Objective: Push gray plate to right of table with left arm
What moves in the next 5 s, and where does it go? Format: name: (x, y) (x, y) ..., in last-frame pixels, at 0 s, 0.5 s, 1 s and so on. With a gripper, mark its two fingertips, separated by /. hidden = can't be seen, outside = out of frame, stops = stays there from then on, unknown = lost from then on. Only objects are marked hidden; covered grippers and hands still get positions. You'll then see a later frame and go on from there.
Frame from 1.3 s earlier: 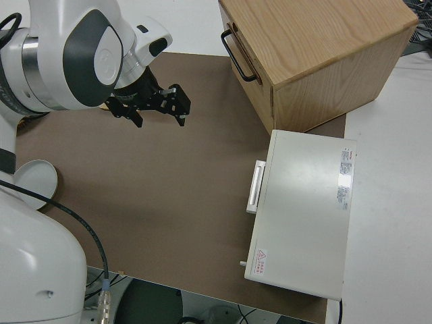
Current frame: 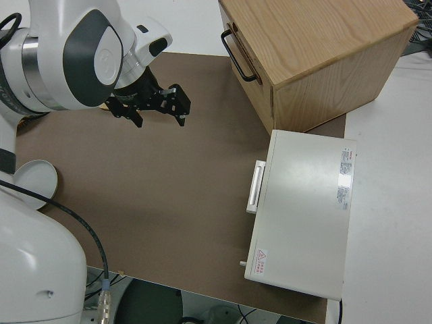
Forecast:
gray plate: (33, 186) (33, 186) (33, 186) (33, 186) (35, 186) (36, 186) (48, 186) (63, 186) (89, 187) (107, 190) (122, 192)
left gripper: outside outside outside outside outside (19, 185)/(16, 188) (30, 186)/(27, 189) (43, 188)/(41, 191) (68, 191)/(66, 194) (85, 194)/(83, 196) (100, 197)/(98, 199)

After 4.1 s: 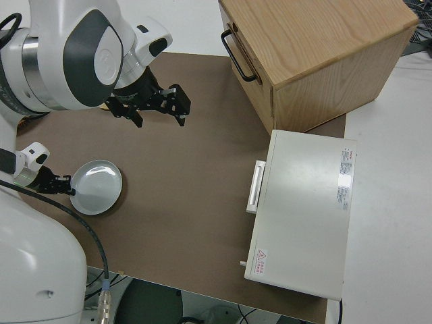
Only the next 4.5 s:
gray plate: (96, 188) (111, 190) (126, 193) (134, 194) stops
left gripper: (75, 192)/(73, 194) (89, 195)/(87, 197) (103, 197)/(101, 200) (114, 199)/(109, 201) (97, 182)/(86, 184) (74, 160)/(54, 163) (60, 147)/(36, 151) outside outside outside

